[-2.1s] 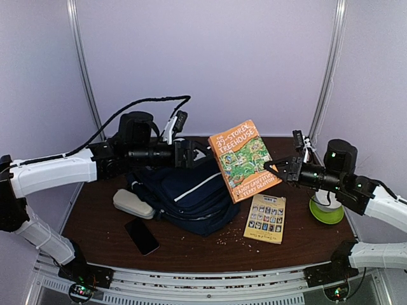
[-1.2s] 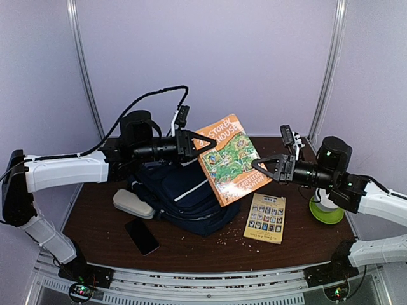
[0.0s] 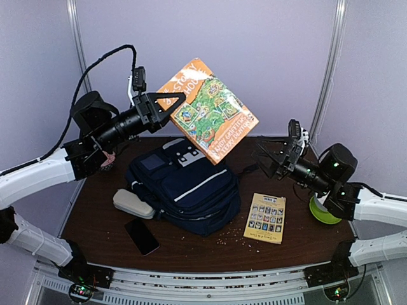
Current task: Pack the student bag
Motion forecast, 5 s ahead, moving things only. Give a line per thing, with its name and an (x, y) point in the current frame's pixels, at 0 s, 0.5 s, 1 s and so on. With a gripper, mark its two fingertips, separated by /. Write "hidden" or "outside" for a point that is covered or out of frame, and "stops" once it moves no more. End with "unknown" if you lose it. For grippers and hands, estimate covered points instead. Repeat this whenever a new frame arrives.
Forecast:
orange Treehouse book: (207, 111) (210, 117) (213, 121) (246, 139) (266, 180) (272, 178) (272, 175) (264, 169) (256, 165) (238, 178) (219, 186)
navy backpack: (184, 187) (184, 187) (184, 187) (184, 187) (184, 187) (184, 187) (184, 186) (183, 182) stops
left gripper: (186, 96)/(182, 102) (189, 102)/(186, 108) (193, 107)/(189, 114) (184, 135)/(177, 147) (206, 206)/(197, 211) (214, 211)/(206, 214) (215, 205)/(208, 207) (202, 180)/(196, 182) (189, 157)/(185, 159) (195, 161)/(190, 164) (199, 165)/(195, 168)
right gripper: (256, 140)/(252, 156) (246, 129)/(242, 150) (235, 133)/(238, 149) (265, 148)/(268, 155) (278, 184)/(280, 189) (283, 183)/(286, 188) (285, 180)/(287, 185) (279, 174)/(282, 180) (272, 169)/(275, 175) (253, 179)/(257, 185) (234, 185)/(237, 191)

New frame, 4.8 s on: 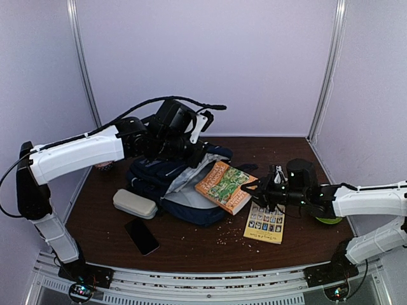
orange Treehouse book: (226, 187) (205, 182) (191, 177) (182, 168) hidden (198, 188) (196, 187) (192, 184) (188, 182) (190, 189) (191, 190)
left gripper: (198, 165)/(194, 167) (202, 166)/(197, 169) (202, 167)/(198, 170) (201, 175)/(196, 177) (201, 178)/(196, 180) (198, 177)/(194, 179) (197, 176)/(193, 178) (198, 176)/(193, 178) stops
right gripper: (241, 187)/(244, 192) (221, 183)/(224, 188) (206, 180)/(210, 185) (199, 173)/(201, 178) (199, 177)/(201, 183) (206, 177)/(208, 185) (208, 178)/(211, 185) (208, 178)/(211, 185) (207, 179)/(210, 185) (208, 188)/(213, 194) (217, 183)/(221, 191)

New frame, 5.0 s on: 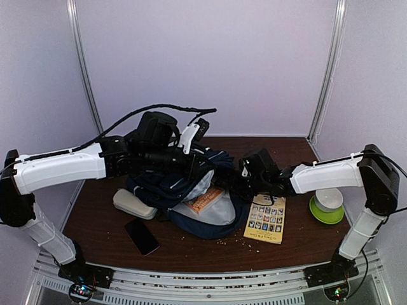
yellow and pink book: (265, 218) (265, 218) (265, 218) (265, 218) (264, 218) (265, 208) (265, 179) (255, 154) (249, 150) (243, 153) (208, 140)
left gripper: (201, 177)/(196, 179) (201, 177)/(196, 180) (199, 186)/(195, 188) (198, 193)/(193, 196) (199, 190)/(192, 196) (203, 180)/(191, 192) (209, 165)/(197, 177) (221, 140)/(214, 150) (230, 136)/(224, 142) (230, 134)/(225, 140) (204, 133)/(200, 139)
right gripper: (218, 182)/(222, 191) (233, 186)/(235, 198) (261, 201)/(265, 213) (278, 216)/(283, 224) (278, 218)/(283, 225) (282, 206)/(285, 211) (283, 175)/(286, 180) (278, 151)/(281, 156) (272, 148)/(275, 153) (267, 150)/(270, 156) (273, 129)/(276, 143)

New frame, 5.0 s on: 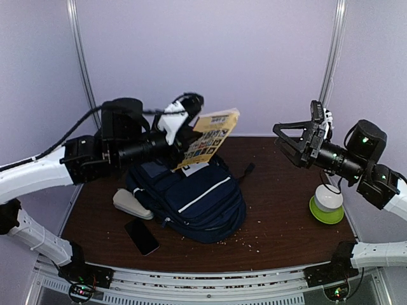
yellow and pink book: (205, 139) (204, 149) (205, 136) (208, 138) (232, 129) (263, 145) (291, 168) (292, 168) (291, 168) (285, 167) (271, 165)
left gripper: (202, 133)/(198, 139) (209, 155)/(203, 157) (214, 144)/(208, 146) (219, 149)/(212, 149) (210, 134)/(197, 141) (208, 173)/(194, 180) (211, 224)/(196, 229) (219, 225)/(206, 229) (217, 225)/(207, 228) (204, 213)/(199, 215) (184, 177)/(179, 180)
right gripper: (273, 128)/(276, 142) (259, 135)/(264, 154) (243, 142)/(250, 164) (234, 134)/(242, 153) (253, 126)/(257, 135) (278, 144)/(281, 150) (300, 167)/(303, 173) (302, 167)/(304, 172) (302, 167)/(304, 173) (297, 166)/(299, 171) (285, 163)/(287, 168)

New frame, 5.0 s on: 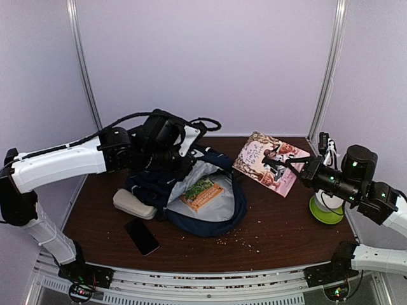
orange Treehouse book: (195, 189) (197, 185) (199, 181) (200, 181) hidden hidden hidden hidden hidden hidden hidden
navy backpack: (187, 188) (187, 184) (187, 180) (188, 180) (188, 181) (188, 182) (188, 183) stops
yellow and pink book: (272, 164) (257, 175) (243, 187) (223, 182) (210, 181) (200, 183) (199, 184) (200, 184) hidden hidden hidden
left gripper: (184, 178)/(179, 180) (192, 169)/(187, 172) (200, 161)/(195, 163) (199, 162)/(195, 165) (201, 165)/(196, 167) (203, 167)/(199, 170) (203, 168)/(199, 170) (203, 168)/(199, 170) (201, 165)/(194, 172) (198, 162)/(189, 174) (180, 169)/(170, 184)
right gripper: (286, 162)/(288, 168) (273, 173)/(276, 178) (260, 183)/(263, 188) (241, 179)/(245, 185) (227, 179)/(230, 185) (213, 181)/(217, 187) (217, 185)/(222, 192) (223, 188)/(229, 196) (235, 189)/(240, 197) (246, 189)/(251, 197) (252, 189)/(257, 198)

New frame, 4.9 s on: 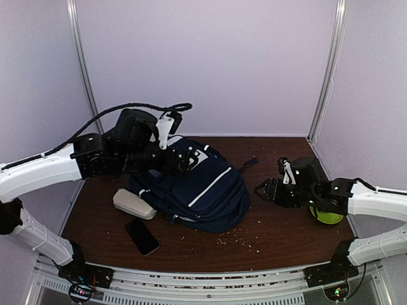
beige pencil case: (134, 204) (134, 204) (134, 204) (132, 203) (127, 199) (122, 195) (145, 172) (181, 162) (187, 164) (188, 164) (211, 157)
left gripper: (196, 160)/(186, 175) (135, 195)/(125, 207) (129, 196)/(114, 213) (126, 193)/(109, 212) (121, 189)/(106, 206) (117, 185)/(104, 200) (145, 160)/(136, 168) (185, 151)/(176, 158) (192, 154)/(183, 160) (194, 152)/(183, 161) (185, 132)/(172, 145)
right gripper: (254, 189)/(259, 198) (246, 189)/(251, 198) (245, 184)/(250, 194) (245, 181)/(250, 190) (247, 178)/(251, 188) (248, 176)/(252, 185) (225, 173)/(230, 182) (200, 179)/(208, 185) (188, 174)/(198, 181) (186, 177)/(195, 182) (208, 170)/(215, 175)

